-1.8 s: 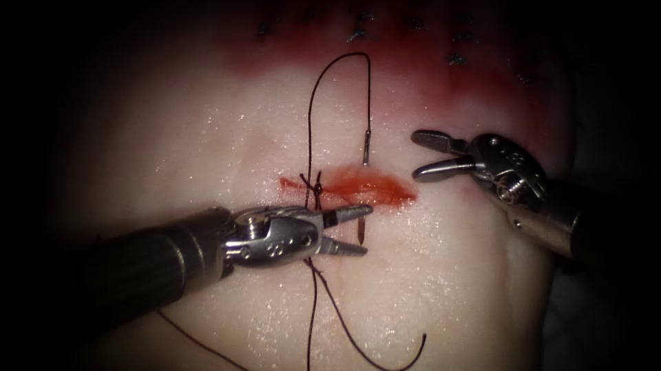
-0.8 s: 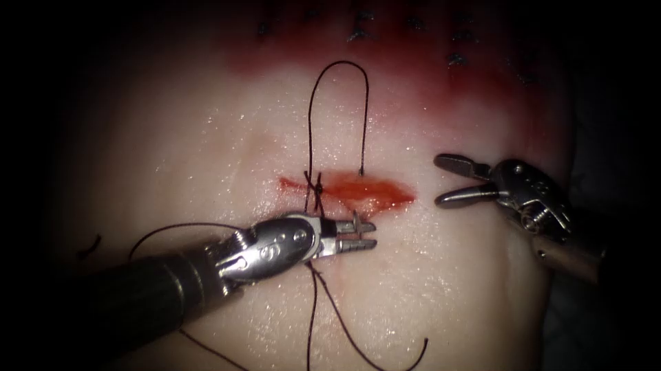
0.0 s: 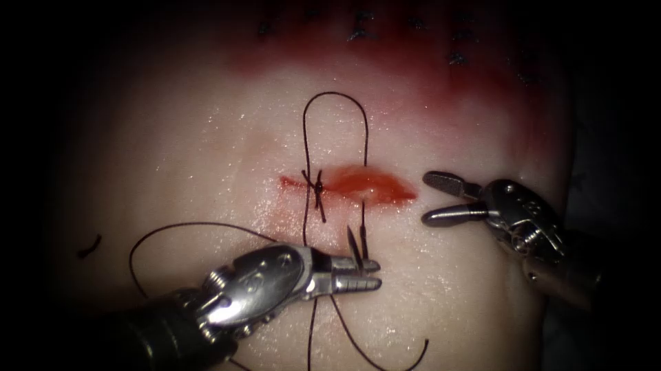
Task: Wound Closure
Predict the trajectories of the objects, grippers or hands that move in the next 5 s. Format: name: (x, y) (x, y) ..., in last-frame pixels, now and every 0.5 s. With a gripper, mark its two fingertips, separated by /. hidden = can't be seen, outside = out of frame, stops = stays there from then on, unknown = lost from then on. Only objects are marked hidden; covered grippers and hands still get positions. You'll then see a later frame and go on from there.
curved metal suture needle: (359, 249) (369, 203) (368, 180) (368, 165) (373, 189) (378, 199) (384, 201) (391, 202) (395, 202) stops
left gripper: (380, 267)/(381, 283) (380, 241)/(378, 262) (379, 225)/(377, 245) (379, 215)/(378, 233) (386, 228)/(386, 241) (392, 234)/(391, 247) (390, 226)/(391, 246) (385, 214)/(389, 245) (377, 212)/(380, 240) (366, 215)/(367, 233) (358, 213)/(357, 223)
right gripper: (423, 177)/(421, 218) (413, 185)/(415, 229) (417, 179)/(417, 212) (416, 175)/(414, 199) (393, 183)/(391, 198) (378, 185)/(375, 198) (372, 183)/(370, 193) (369, 179)/(368, 187) (370, 170)/(369, 179) (375, 157)/(373, 170) (377, 147)/(375, 164)

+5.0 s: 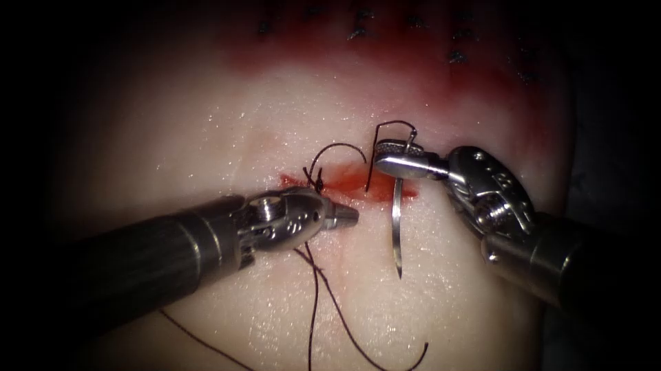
curved metal suture needle: (400, 205) (400, 209) (399, 207) (384, 186) (367, 180) (363, 175) (361, 182) (370, 182) (368, 181) (365, 176) (365, 175)
left gripper: (358, 213)/(357, 223) (354, 189)/(355, 196) (351, 183)/(359, 193) (346, 190)/(345, 211) (346, 189)/(345, 217) (348, 189)/(344, 221) (344, 189)/(341, 227) (349, 201)/(350, 247) (370, 242)/(371, 286) (367, 247)/(368, 292) (365, 248)/(366, 292)
right gripper: (377, 147)/(375, 164) (377, 151)/(376, 168) (376, 147)/(375, 164) (367, 128)/(366, 145) (354, 126)/(351, 144) (352, 125)/(347, 142) (348, 137)/(343, 154) (357, 138)/(352, 156) (353, 136)/(351, 154) (351, 125)/(348, 144) (350, 123)/(347, 140)

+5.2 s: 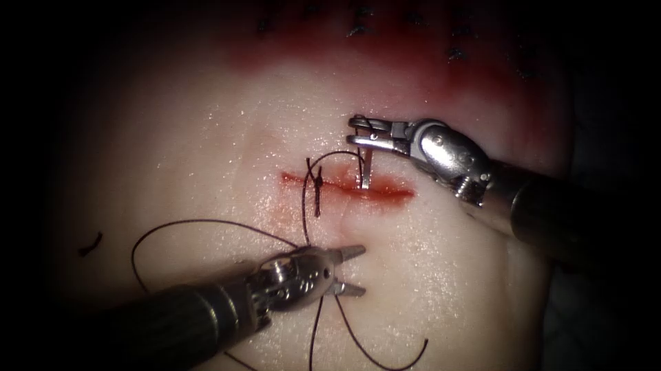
curved metal suture needle: (366, 175) (362, 173) (362, 173) (362, 173) (361, 177) (359, 190) (358, 203) (357, 209) (356, 214) (368, 200) (372, 193)
left gripper: (365, 248)/(365, 293) (364, 250)/(364, 294) (363, 250)/(363, 292) (363, 249)/(363, 291) (363, 250)/(363, 292) (361, 256)/(363, 296) (357, 259)/(361, 298) (356, 254)/(358, 296) (355, 249)/(354, 294) (352, 236)/(351, 280) (372, 207)/(367, 250)
right gripper: (349, 122)/(347, 139) (340, 120)/(338, 135) (340, 120)/(339, 135) (341, 121)/(339, 135) (339, 129)/(339, 142) (336, 145)/(336, 157) (334, 160)/(333, 172) (331, 172)/(330, 181) (328, 184)/(327, 191) (377, 140)/(379, 151) (408, 149)/(409, 167)

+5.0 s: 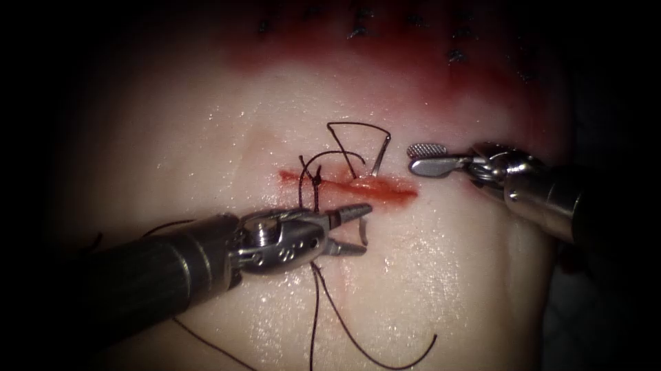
curved metal suture needle: (372, 193) (370, 193) (367, 189) (364, 201) (365, 232) (346, 269) (327, 307) (299, 311) (268, 307) (255, 302) (245, 298)
black suture thread: (296, 262) (295, 263) (292, 264) (290, 266) (289, 269) (286, 274) (283, 279) (281, 280) (280, 279) (279, 276) (277, 271)
left gripper: (372, 207)/(367, 250) (377, 223)/(371, 247) (386, 220)/(378, 248) (381, 228)/(380, 245) (383, 247)/(383, 264) (356, 298)/(354, 313) (329, 349)/(324, 361) (296, 364)/(291, 370) (262, 370)/(257, 370) (251, 370)/(246, 370) (246, 370)/(241, 370)
right gripper: (408, 149)/(409, 167) (415, 154)/(417, 173) (417, 151)/(419, 176) (414, 159)/(416, 194) (409, 181)/(411, 225) (393, 188)/(392, 235) (377, 195)/(373, 245) (367, 199)/(361, 249) (359, 203)/(352, 250) (367, 204)/(360, 253) (380, 205)/(372, 255)

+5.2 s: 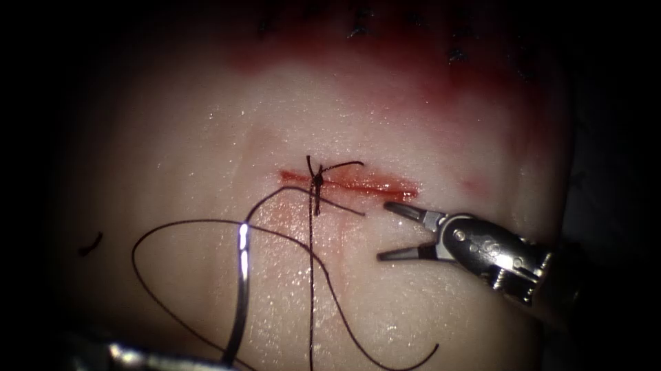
curved metal suture needle: (242, 296) (237, 280) (224, 279) (229, 315) (161, 296) (113, 263) (111, 245) (109, 231) (155, 255) (176, 281) (135, 249)
black suture thread: (277, 269) (275, 265) (273, 271) (280, 286) (267, 279) (255, 265) (252, 255) (249, 238) (278, 263) (266, 276) (251, 270)
left gripper: (244, 370)/(240, 370) (242, 357)/(239, 370) (229, 355)/(227, 370) outside (120, 342)/(124, 363) (120, 328)/(124, 350) (119, 306)/(125, 328) (119, 288)/(127, 311) (168, 311)/(176, 336) (191, 336)/(198, 360) (149, 300)/(157, 323)
right gripper: (385, 205)/(377, 257) (358, 202)/(352, 251) (352, 212)/(352, 221) (360, 326)/(360, 328) (349, 330)/(344, 366) (341, 284)/(335, 332) (343, 253)/(340, 280) (344, 231)/(344, 240) (382, 311)/(382, 321) outside outside

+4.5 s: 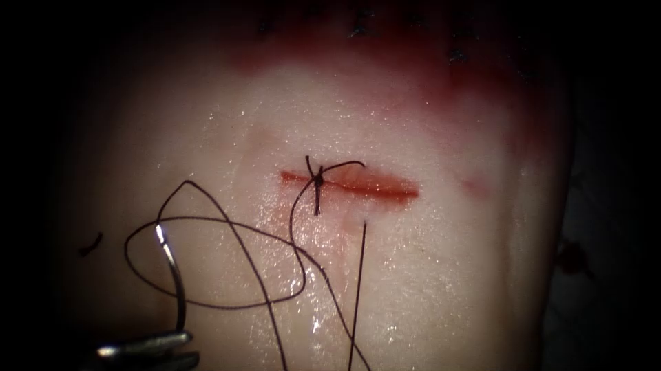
curved metal suture needle: (176, 281) (135, 249) (109, 231) (107, 234) (106, 233) (105, 233) (107, 233) stops
black suture thread: (266, 276) (251, 270) (240, 267) (240, 265) (244, 259) (248, 253) (249, 252) (255, 252) (280, 247) (307, 248) (321, 248)
left gripper: (191, 336)/(198, 360) (149, 300)/(157, 323) (123, 280)/(131, 303) (121, 283)/(130, 306) (119, 283)/(128, 305) (117, 282)/(126, 304) (121, 283)/(130, 305) stops
right gripper: outside outside (361, 236)/(362, 269) (344, 248)/(345, 258) (343, 296)/(344, 307) (343, 345)/(343, 355) (349, 284)/(352, 312) (355, 213)/(360, 260) outside outside (385, 267)/(389, 319)

